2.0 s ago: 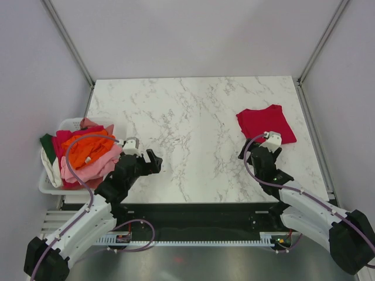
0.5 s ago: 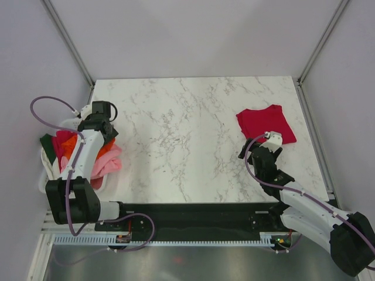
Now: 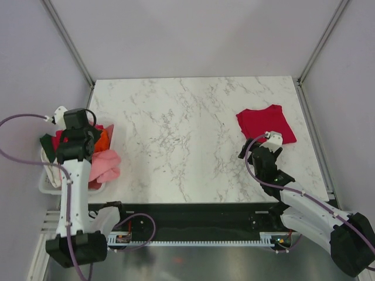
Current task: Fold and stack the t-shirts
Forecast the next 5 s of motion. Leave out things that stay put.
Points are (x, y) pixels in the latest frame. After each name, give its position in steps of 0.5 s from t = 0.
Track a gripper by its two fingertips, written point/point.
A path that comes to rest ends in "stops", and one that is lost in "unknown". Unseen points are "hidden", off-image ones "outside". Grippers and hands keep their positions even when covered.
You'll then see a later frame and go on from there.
orange t-shirt: (89, 143) (103, 127) (207, 115) (199, 144) (177, 155) (169, 157) (169, 157) (169, 157) (169, 157) (170, 154) (178, 132)
folded crimson t-shirt: (266, 125) (266, 125) (266, 125) (266, 125) (266, 125) (269, 126) (277, 126) (289, 127) stops
light pink t-shirt: (96, 167) (102, 181) stops
robot's left gripper: (94, 133)/(94, 133) (109, 89)/(109, 89) (189, 75)/(189, 75) (149, 127)/(149, 127) (116, 135)/(116, 135) (131, 137)/(131, 137) (135, 136)/(135, 136) (135, 136)/(135, 136) (134, 136)/(134, 136) (132, 135)/(132, 135) (128, 114)/(128, 114)
robot's right gripper: (244, 146)/(262, 152) (243, 146)/(262, 152) (244, 146)/(262, 152) (243, 146)/(262, 151) (239, 137)/(257, 142) (229, 130)/(239, 132) (245, 119)/(255, 123) (241, 120)/(255, 125) (218, 147)/(230, 147) (214, 150)/(215, 149) (231, 116)/(231, 116)

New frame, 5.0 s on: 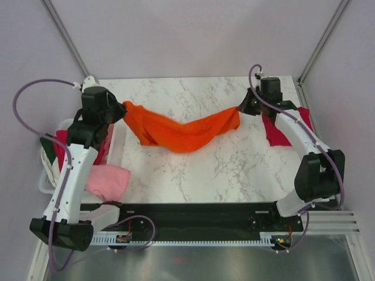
orange t-shirt: (178, 130) (182, 125) (174, 117) (175, 111) (174, 140) (185, 132) stops
robot's left gripper: (123, 106)/(123, 106) (105, 115)/(105, 115) (108, 76)/(108, 76) (86, 97)/(86, 97) (117, 81)/(117, 81) (133, 105)/(147, 93) (117, 124)/(129, 109) (122, 140)/(134, 125) (124, 144)/(138, 132) (142, 154)/(158, 146) (148, 161)/(162, 155)
robot's right gripper: (237, 109)/(237, 109) (258, 106)/(258, 106) (261, 92)/(261, 92) (273, 99)/(273, 99) (261, 102)/(261, 102) (241, 109)/(256, 115) (249, 121)/(265, 129) (253, 126)/(268, 134) stops

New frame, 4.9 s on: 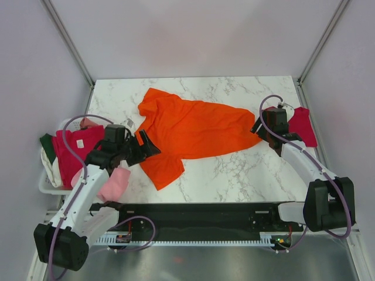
orange t-shirt: (185, 132) (185, 132) (185, 132) (185, 132) (186, 131) (189, 128) (191, 126) (190, 125) (190, 125) (188, 124) (187, 124)
robot's left gripper: (146, 158)/(160, 151) (154, 174)/(168, 167) (153, 185)/(162, 180) (156, 187)/(162, 184) (162, 172)/(162, 172) (156, 149)/(156, 149) (154, 140)/(154, 140) (150, 135)/(150, 135) (147, 139)/(147, 139) (144, 130)/(144, 130) (141, 127)/(141, 127)
robot's right gripper: (254, 128)/(267, 135) (253, 139)/(262, 144) (252, 138)/(261, 143) (252, 136)/(261, 142) (251, 135)/(263, 143) (248, 134)/(263, 144) (246, 135)/(259, 143) (247, 134)/(257, 140) (253, 139)/(253, 139) (238, 115)/(254, 123) (247, 129)/(257, 134)

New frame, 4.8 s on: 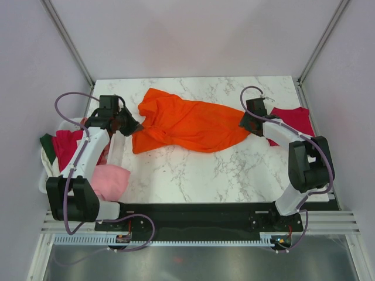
orange t-shirt: (187, 124) (187, 124) (187, 124) (187, 124) (186, 121) (186, 121) (187, 104) (175, 114) (174, 118) (186, 87) (192, 89)
robot's left gripper: (142, 127)/(142, 127) (141, 128)/(141, 128) (141, 128)/(141, 128) (141, 128)/(141, 128) (140, 127)/(140, 127) (140, 128)/(140, 128) (136, 89)/(136, 89) (79, 72)/(79, 72) (77, 81)/(77, 81) (127, 51)/(127, 51) (125, 30)/(125, 30)
robot's right gripper: (244, 125)/(256, 131) (248, 132)/(254, 136) (245, 133)/(250, 136) (247, 132)/(247, 132) (254, 126)/(254, 126) (257, 130)/(257, 130) (258, 88)/(258, 88) (304, 72)/(304, 72) (326, 85)/(326, 85) (277, 63)/(277, 63) (273, 59)/(273, 59)

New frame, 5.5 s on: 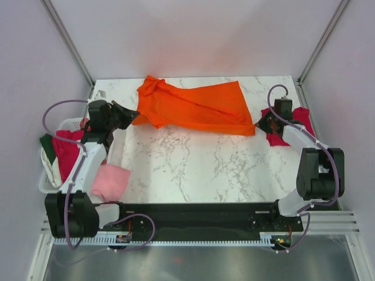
orange t-shirt: (195, 108) (194, 122) (194, 132) (194, 128) (194, 127) stops
robot's left gripper: (138, 112)/(138, 112) (138, 143)/(138, 143) (139, 156)/(139, 156) (138, 140)/(138, 140) (140, 129)/(140, 129) (151, 119)/(151, 119) (150, 114)/(150, 114) (153, 112)/(153, 112) (155, 111)/(155, 111) (150, 116)/(156, 112) (135, 109)/(150, 98)
robot's right gripper: (257, 124)/(257, 124) (262, 146)/(262, 146) (264, 153)/(264, 153) (260, 140)/(260, 140) (258, 131)/(258, 131) (258, 131)/(258, 131) (260, 130)/(260, 130) (260, 131)/(260, 131) (260, 130)/(260, 130) (256, 127)/(263, 132) (258, 128)/(269, 137)

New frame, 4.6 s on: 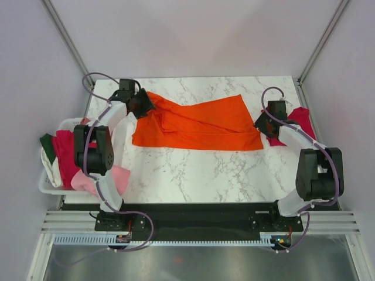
orange t-shirt: (194, 125) (194, 125) (194, 125) (195, 125) (196, 124) (196, 124) (195, 117) (196, 127) (201, 121) (199, 119) (188, 67)
robot's left gripper: (148, 114)/(157, 108) (135, 113)/(150, 102) (137, 139)/(150, 127) (140, 145)/(148, 135) (143, 151)/(150, 142) (145, 143)/(145, 143) (138, 127)/(138, 127) (128, 124)/(128, 124) (101, 91)/(101, 91) (128, 71)/(128, 71) (117, 42)/(117, 42)
robot's right gripper: (256, 126)/(265, 132) (258, 132)/(268, 140) (256, 142)/(262, 150) (263, 146)/(263, 146) (264, 144)/(264, 144) (264, 143)/(264, 143) (265, 125)/(265, 125) (270, 121)/(270, 121) (309, 95)/(309, 95) (284, 79)/(284, 79) (277, 49)/(277, 49)

